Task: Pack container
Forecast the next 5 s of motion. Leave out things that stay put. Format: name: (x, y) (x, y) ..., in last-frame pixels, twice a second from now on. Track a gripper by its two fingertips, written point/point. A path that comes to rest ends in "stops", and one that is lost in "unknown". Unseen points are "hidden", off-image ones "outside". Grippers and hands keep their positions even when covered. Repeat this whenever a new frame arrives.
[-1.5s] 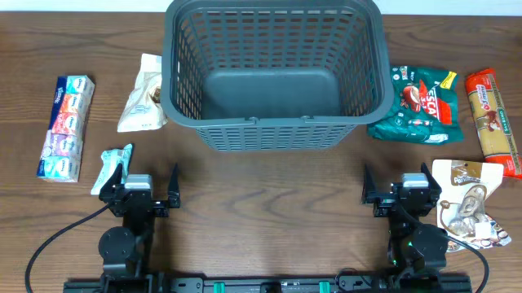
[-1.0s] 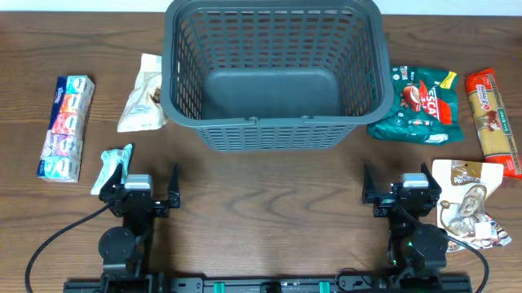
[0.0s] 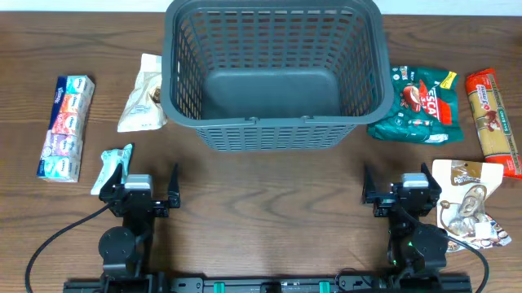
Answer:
robot's right gripper: (370, 166)/(416, 165) (370, 166)/(416, 165) (370, 166)/(416, 165) (373, 167)/(418, 168) (422, 142)/(475, 155) (443, 109)/(502, 114) (460, 120)/(516, 130) (450, 122)/(493, 133) (431, 94)/(471, 93) (413, 79)/(455, 80) (432, 98)/(475, 107)

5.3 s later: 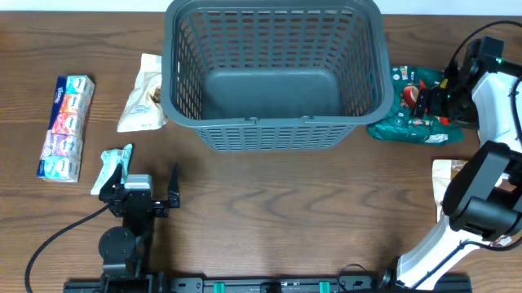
robot's right gripper: (416, 114)/(455, 123) (407, 105)/(444, 111) (386, 100)/(422, 102) (391, 116)/(428, 118) (402, 116)/(439, 120) (401, 114)/(438, 118) (413, 95)/(452, 99) (401, 105)/(437, 109) (401, 108)/(422, 109) (413, 106)/(413, 106) (416, 104)/(416, 104)

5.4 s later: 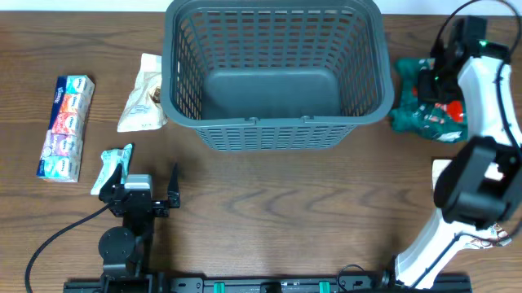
green Nescafe coffee bag: (432, 99) (469, 75) (475, 71) (365, 47) (326, 46) (316, 54) (309, 60) (307, 60) (316, 62) (319, 74) (313, 84)
robot's right gripper: (431, 96)/(431, 96) (492, 72)/(492, 72) (500, 81)/(500, 81) (368, 35)/(368, 35) (330, 43)/(330, 43) (324, 47)/(324, 47) (313, 56)/(313, 56) (313, 56)/(313, 56) (320, 56)/(320, 56) (319, 73)/(322, 72) (301, 74)/(341, 63)

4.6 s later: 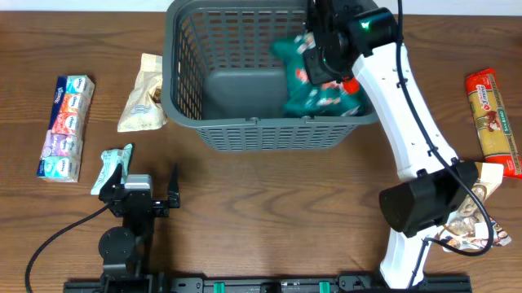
green Nescafe coffee bag: (320, 77) (312, 85) (307, 90) stops
robot's right gripper: (310, 74)/(332, 68) (301, 72)/(342, 60) (373, 22)/(430, 18) (499, 47)/outside outside (480, 118)/outside (495, 132)/outside (488, 135)/outside (484, 124)/outside (474, 129)/(512, 136) (484, 130)/outside

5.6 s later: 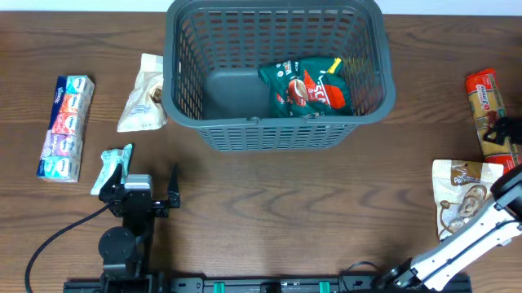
orange spaghetti packet: (493, 122) (473, 111) (460, 105) (461, 105) (462, 105) (462, 105) (463, 104) (468, 99) (467, 81) (489, 58) (469, 33)
robot's right gripper: (486, 139)/(520, 147) (450, 122)/(482, 122) (444, 106)/(479, 112) (447, 109)/(476, 117) (444, 113)/(478, 124) (446, 111)/(480, 123) (452, 113)/(475, 119) (466, 112)/(466, 112) (455, 97)/(455, 97) (502, 53)/(502, 53) (497, 11)/(498, 11)

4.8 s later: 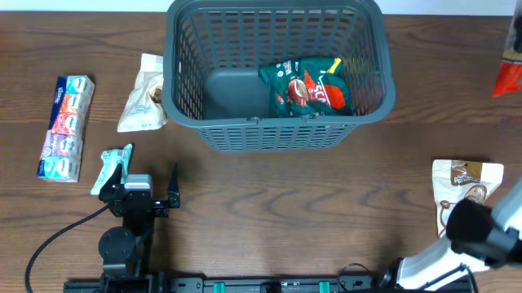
orange spaghetti packet: (517, 41) (398, 20) (316, 45) (291, 55) (287, 55) (288, 63) (290, 72) (279, 105) (272, 126) stops
robot's right gripper: outside (383, 6)/(384, 6) (326, 53)/(327, 53) (307, 65)/(307, 65) (304, 68)/(304, 68) (306, 78)/(306, 77) (302, 86)/(302, 86) (293, 103)/(299, 86) (285, 107)/(292, 83) (337, 35)/(388, 16) (460, 57)/outside

